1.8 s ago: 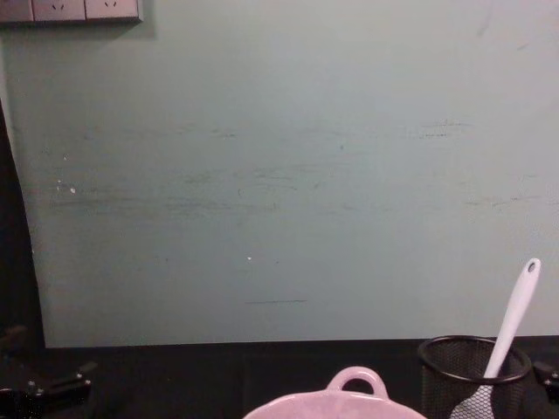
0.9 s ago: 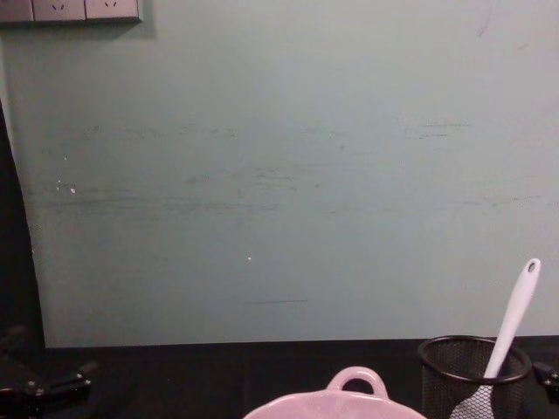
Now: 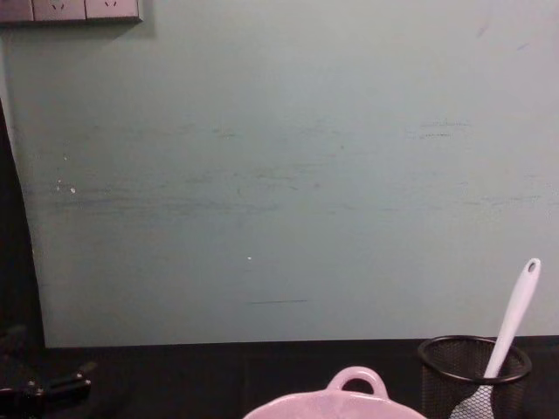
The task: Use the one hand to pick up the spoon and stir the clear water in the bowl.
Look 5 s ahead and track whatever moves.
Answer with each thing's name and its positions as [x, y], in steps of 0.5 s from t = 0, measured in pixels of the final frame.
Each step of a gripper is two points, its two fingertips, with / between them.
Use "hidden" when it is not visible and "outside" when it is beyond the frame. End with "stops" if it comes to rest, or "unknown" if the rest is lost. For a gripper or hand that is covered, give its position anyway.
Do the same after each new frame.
white spatula: [496, 359] [496, 359] [496, 359] [496, 359] [496, 359] [496, 341] [493, 302] [490, 260] [486, 218] [486, 210] [486, 211]
robot's right gripper: outside outside [521, 277]/outside [513, 263]/[541, 303] [515, 268]/[527, 286] [516, 249]/[522, 253] [487, 169]/[493, 170] [476, 93]/[483, 92] [476, 99]/[483, 99] stops

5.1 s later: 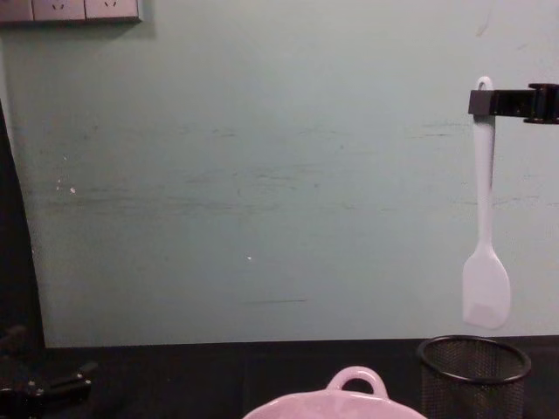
white spatula: [486, 211] [472, 212] [405, 240] [348, 331] [356, 337] [364, 342] [369, 346] [355, 344] [342, 342] [327, 344] [309, 348]
robot's right gripper: [476, 102]/[483, 101] [476, 102]/[483, 101] [389, 108]/[396, 109] [322, 227]/[329, 225] [269, 266]/[276, 264] [316, 236]/[322, 235] [348, 243]/[355, 242] [275, 261]/[282, 260] [288, 247]/[295, 246] [348, 237]/[354, 237] [301, 255]/[308, 254]

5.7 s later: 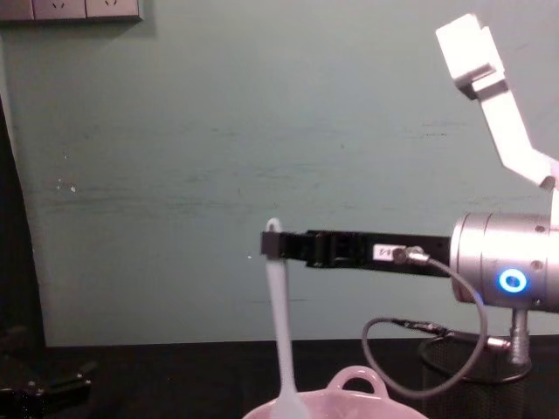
white spatula: [285, 354] [372, 338] [332, 375] [274, 379] [309, 362] [354, 363] [289, 388] [279, 373] [331, 350] [342, 353] [277, 371]
robot's right gripper: [273, 239]/[280, 239] [356, 229]/[363, 229] [300, 258]/[307, 257] [242, 255]/[250, 254] [303, 250]/[310, 250] [348, 245]/[355, 244] [257, 264]/[264, 262] [241, 255]/[248, 253] [327, 243]/[334, 243] [333, 247]/[340, 246] [230, 259]/[238, 257]

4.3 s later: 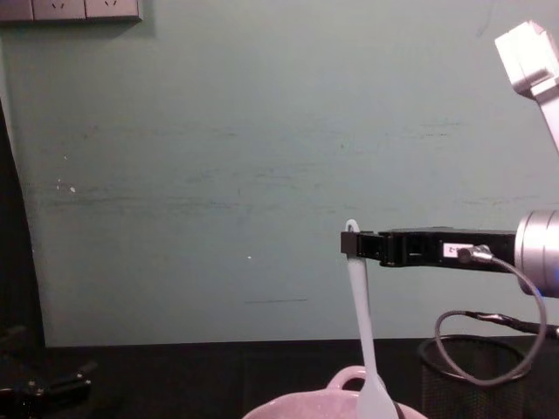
white spatula: [368, 346] [303, 364] [255, 378] [273, 379] [291, 380] [283, 375] [284, 358] [353, 351] [319, 373] [273, 333] [325, 209]
robot's right gripper: [347, 241]/[354, 240] [267, 261]/[274, 259] [225, 256]/[233, 254] [319, 239]/[326, 238] [331, 246]/[338, 244] [233, 252]/[241, 250] [250, 247]/[258, 245] [346, 242]/[353, 240] [266, 262]/[274, 259] [248, 209]/[256, 208] [318, 72]/[326, 72]

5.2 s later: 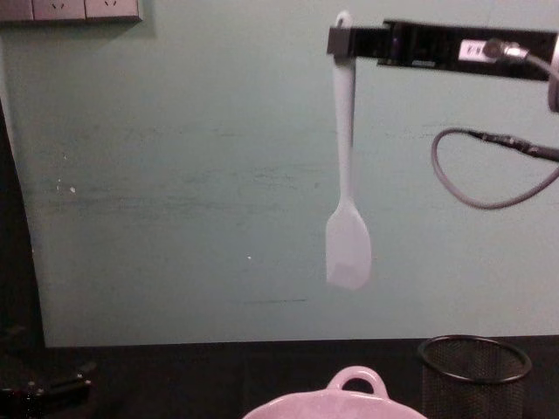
white spatula: [346, 160] [344, 242] [447, 178] [480, 242] [482, 314] [478, 348] [496, 358] [507, 359] stops
robot's right gripper: [337, 38]/[345, 38] [324, 118]/[331, 118] [433, 63]/[441, 63] [482, 128]/[489, 129] [492, 203]/[499, 206] [490, 243]/[497, 245] [506, 250]/[524, 259] [514, 278]/outside outside outside outside

